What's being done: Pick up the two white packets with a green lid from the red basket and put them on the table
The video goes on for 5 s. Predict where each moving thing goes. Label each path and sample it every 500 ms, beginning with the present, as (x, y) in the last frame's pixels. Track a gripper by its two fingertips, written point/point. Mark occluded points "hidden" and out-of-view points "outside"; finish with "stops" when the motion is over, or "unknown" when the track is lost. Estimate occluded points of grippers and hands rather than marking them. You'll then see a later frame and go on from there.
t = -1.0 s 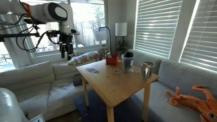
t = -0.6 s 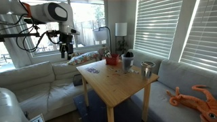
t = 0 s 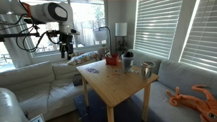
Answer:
gripper: (69, 60)/(64, 58) (77, 58)/(72, 56) (107, 49)/(99, 50) (108, 48)/(99, 49) (108, 47)/(100, 48) (107, 47)/(99, 48) (100, 48)/(92, 50) (105, 52)/(98, 54) (109, 50)/(102, 52) (110, 51)/(103, 53) (110, 55)/(106, 56)

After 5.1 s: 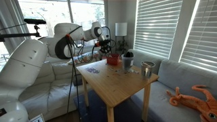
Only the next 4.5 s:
white packet with green lid: (110, 57) (110, 55) (109, 58) (107, 59) (108, 57) (111, 52) (111, 49) (118, 60) (117, 66) (120, 68)
white packet with green lid: (112, 57) (112, 55) (111, 57) (109, 59) (110, 56) (113, 52) (113, 49) (121, 60) (123, 65) (126, 67)
gripper: (109, 55)/(107, 55) (110, 52)/(108, 53) (108, 55)/(107, 56) (107, 56)/(106, 56) (107, 55)/(106, 55) (110, 49)/(110, 49) (112, 41)/(112, 41) (120, 53)/(120, 53) (122, 59)/(121, 59) (125, 61)/(124, 61)

